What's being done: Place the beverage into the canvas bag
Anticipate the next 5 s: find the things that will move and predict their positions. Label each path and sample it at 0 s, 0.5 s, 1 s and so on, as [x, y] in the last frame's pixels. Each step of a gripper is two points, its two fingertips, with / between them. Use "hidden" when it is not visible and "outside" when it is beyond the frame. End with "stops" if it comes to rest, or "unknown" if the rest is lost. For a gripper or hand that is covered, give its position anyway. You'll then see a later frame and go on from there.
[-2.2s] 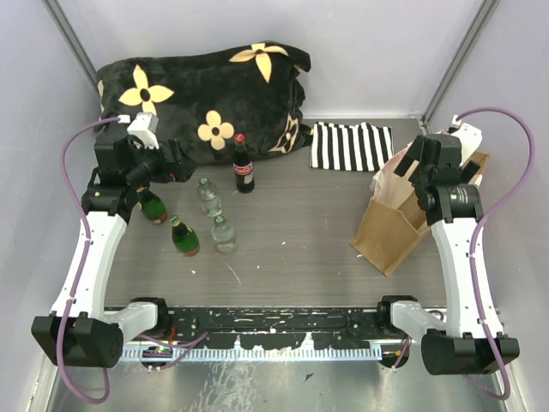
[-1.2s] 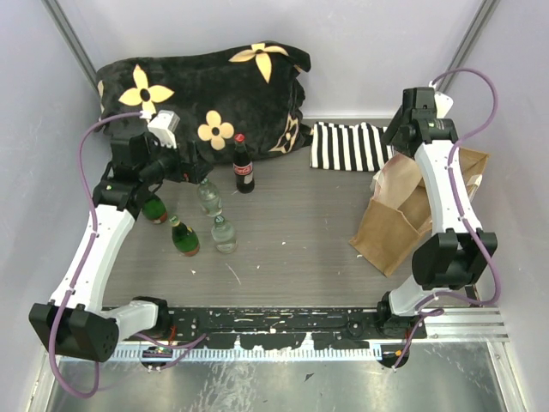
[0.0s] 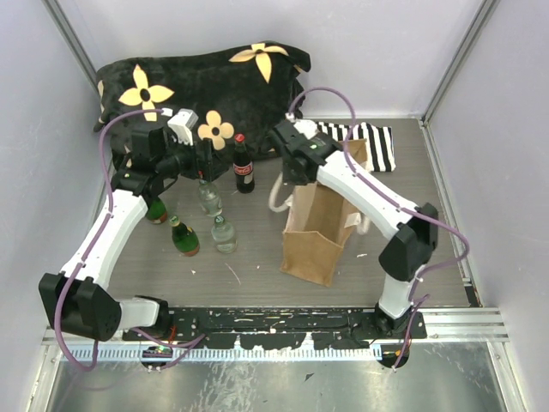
tan canvas bag: [323, 212] [314, 210] [312, 209] [312, 209] [310, 208] [305, 207] stops
robot's left gripper: [204, 160]/[227, 166] [209, 161]/[231, 166] [257, 164]/[278, 170] [273, 181]/[294, 188] [283, 193]/[283, 193] [255, 194]/[255, 194] [255, 202]/[255, 202] [247, 197]/[271, 200] [222, 143]/[248, 149] [230, 143]/[254, 152] [234, 144]/[257, 151]
robot's right gripper: [294, 182]/[295, 182] [266, 176]/[289, 176] [317, 150]/[342, 155] [344, 190]/[368, 196] [350, 204]/[351, 204] [375, 200]/[376, 200] [365, 199]/[366, 199] [353, 196]/[379, 200] [353, 166]/[387, 173] [355, 169]/[389, 178] [360, 173]/[395, 183]

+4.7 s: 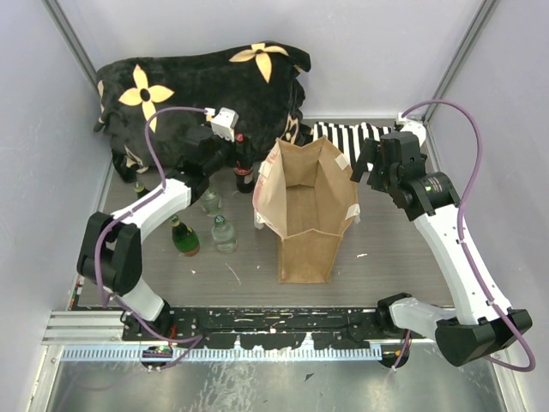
cola bottle with red cap: [244, 167] [243, 168] [242, 169] [240, 161] [239, 114] [264, 119] [302, 167] [312, 180] [316, 184] [318, 187] [319, 189]
robot's left gripper: [232, 142]/[256, 150] [236, 143]/[257, 148] [243, 141]/[254, 144] [242, 137]/[254, 141] [242, 79]/[255, 84] [272, 72]/[283, 80] [314, 136]/[322, 144] [325, 154]/[333, 160] [329, 158]/[336, 166] [333, 164]/[340, 173] [334, 166]/[341, 176]
robot's right gripper: [359, 171]/[393, 181] [360, 175]/[395, 184] [359, 175]/[394, 185] [355, 175]/[389, 185] [353, 180]/[386, 191] [353, 186]/[385, 197] [357, 188]/[389, 201] [360, 193]/[392, 207] [364, 197]/[397, 211] stops

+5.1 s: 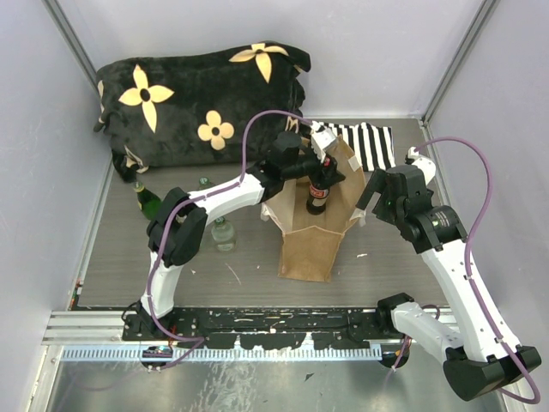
green glass bottle: [151, 205] [151, 205] [151, 205] [151, 205] [151, 205] [151, 205] [153, 204] [155, 198] [172, 167] [206, 151] [236, 145]
robot's left gripper: [334, 162]/[344, 176] [331, 136]/[347, 158] [193, 100]/[221, 106] [129, 167]/[156, 163] [132, 186]/[152, 185] [135, 190]/[147, 190] [137, 190]/[145, 191] [141, 181]/[149, 182] [158, 148]/[165, 150] [195, 134]/[202, 137] [231, 125]/[238, 129]
robot's right gripper: [364, 199]/[396, 212] [363, 198]/[396, 212] [360, 194]/[393, 207] [347, 193]/[378, 203] [347, 195]/[378, 205] [349, 201]/[380, 211] [350, 203]/[380, 214] [346, 203]/[377, 214] stops

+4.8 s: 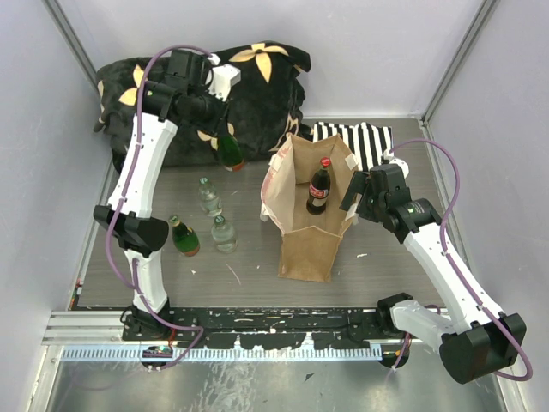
green glass bottle: [228, 148] [249, 139] [263, 133] [264, 124] [271, 123] [286, 139] [294, 160] [298, 179] [298, 195] [300, 202] [300, 204]
robot's left gripper: [219, 128]/[226, 132] [242, 117]/[248, 121] [257, 108]/[264, 113] [259, 96]/[266, 102] [266, 87]/[273, 93] [284, 105]/[290, 111] [294, 133]/[299, 138] [299, 150]/[304, 155] [303, 171]/[307, 177] [304, 179]/[307, 185] [302, 181]/[306, 187]

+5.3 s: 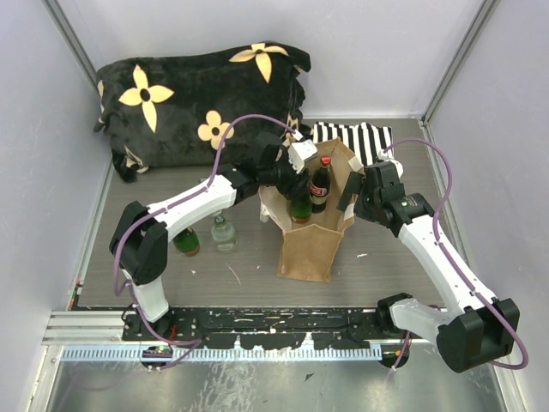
clear glass bottle: [209, 198] [209, 198] [209, 198] [209, 198] [209, 198] [209, 198] [208, 200] [214, 175] [235, 150] [255, 140] [267, 128]
robot's left gripper: [299, 176]/[308, 189] [299, 166]/[312, 184] [225, 114]/[247, 124] [195, 169]/[217, 177] [193, 182]/[210, 189] [198, 180]/[210, 185] [200, 183]/[207, 187] [203, 153]/[211, 157] [226, 133]/[233, 137] [257, 121]/[264, 127] [265, 104]/[272, 111]
robot's right gripper: [340, 205]/[370, 215] [340, 205]/[370, 215] [341, 202]/[371, 213] [348, 169]/[380, 181] [354, 172]/[386, 185] [355, 175]/[386, 188] [354, 176]/[386, 189] [354, 177]/[386, 190] [353, 181]/[384, 194] [353, 184]/[383, 197] [352, 186]/[382, 199]

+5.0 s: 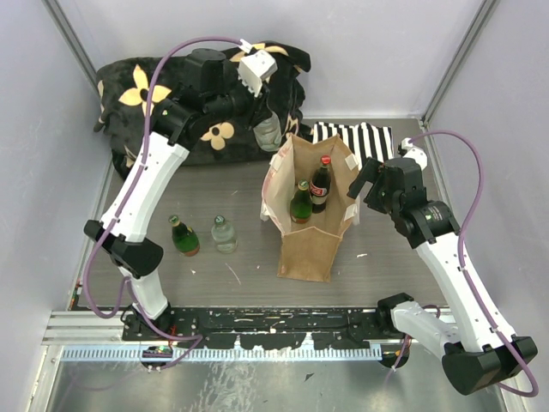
clear glass bottle: [266, 128] [280, 130] [298, 165] [312, 196] [316, 201] [318, 207] [321, 212] stops
robot's left gripper: [265, 105]/[271, 112] [279, 106]/[285, 114] [306, 142]/[311, 150] [316, 171]/[320, 178] [325, 176]/[329, 183] [325, 188]/[329, 194] [327, 194]/[330, 201] [327, 190]/[334, 206] [332, 168]/[343, 188] [232, 121]/[250, 134] [173, 197]/[188, 207]
robot's right gripper: [352, 186]/[383, 199] [351, 187]/[381, 200] [351, 187]/[381, 200] [352, 189]/[383, 203] [357, 193]/[388, 207] [361, 197]/[392, 211] [361, 198]/[393, 213] [361, 198]/[393, 213] [360, 198]/[391, 213] [357, 194]/[388, 208] [349, 185]/[380, 197]

